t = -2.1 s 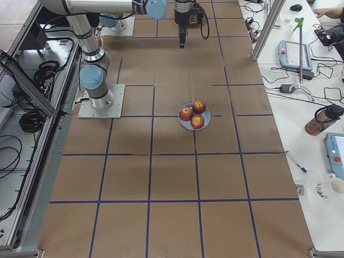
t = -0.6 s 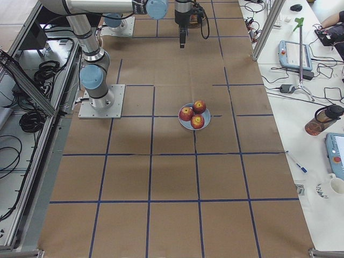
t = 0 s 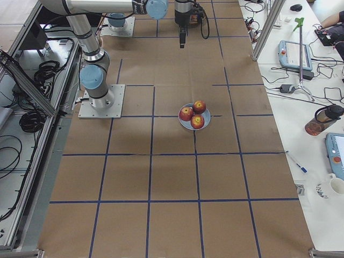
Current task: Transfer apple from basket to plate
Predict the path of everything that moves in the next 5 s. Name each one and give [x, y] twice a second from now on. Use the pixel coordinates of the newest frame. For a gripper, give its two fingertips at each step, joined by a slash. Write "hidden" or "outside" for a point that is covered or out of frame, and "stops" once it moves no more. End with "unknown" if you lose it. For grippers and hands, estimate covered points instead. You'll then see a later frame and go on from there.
red-yellow apple: hidden hidden hidden hidden hidden [193, 13] [192, 24] [191, 38] [190, 53] stops
robot's left gripper: [190, 1]/[185, 6] [193, 6]/[189, 12] [193, 11]/[189, 16] [192, 15]/[188, 19] [191, 17]/[188, 20] [195, 13]/[193, 17] [194, 23]/[193, 27] [192, 42]/[191, 47] [192, 51]/[191, 56] [191, 53]/[190, 58] [192, 50]/[190, 58]

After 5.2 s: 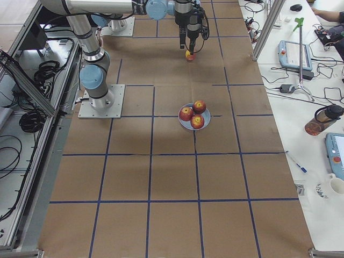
red-yellow apple: [190, 54] [190, 54] [190, 54] [190, 54] [190, 54] [190, 54] [191, 54] [191, 54] [192, 54] [197, 55] [198, 68]
robot's left gripper: [194, 46]/[192, 55] [190, 22]/[188, 30] outside/[181, 6] outside stops
robot's right gripper: [182, 38]/[182, 48] [182, 38]/[182, 48] [184, 37]/[184, 48] [187, 35]/[186, 45] [189, 32]/[188, 42] [190, 38]/[190, 46] [191, 47]/[190, 55] [190, 52]/[190, 60] [192, 54]/[192, 58] [197, 51]/[197, 55] [198, 68]/[198, 74]

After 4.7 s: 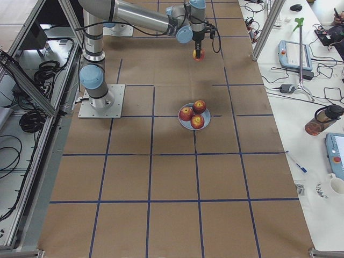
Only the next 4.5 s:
red-yellow apple: [198, 55] [197, 76] [196, 97] [196, 102] [196, 107] stops
robot's right gripper: [199, 55]/[198, 60] [196, 77]/[196, 83] [196, 95]/[197, 102] [196, 104]/[196, 111] [194, 106]/[195, 113] [196, 102]/[198, 114] [200, 85]/[202, 98] [188, 57]/[187, 69] [182, 42]/[181, 53] [181, 40]/[180, 51]

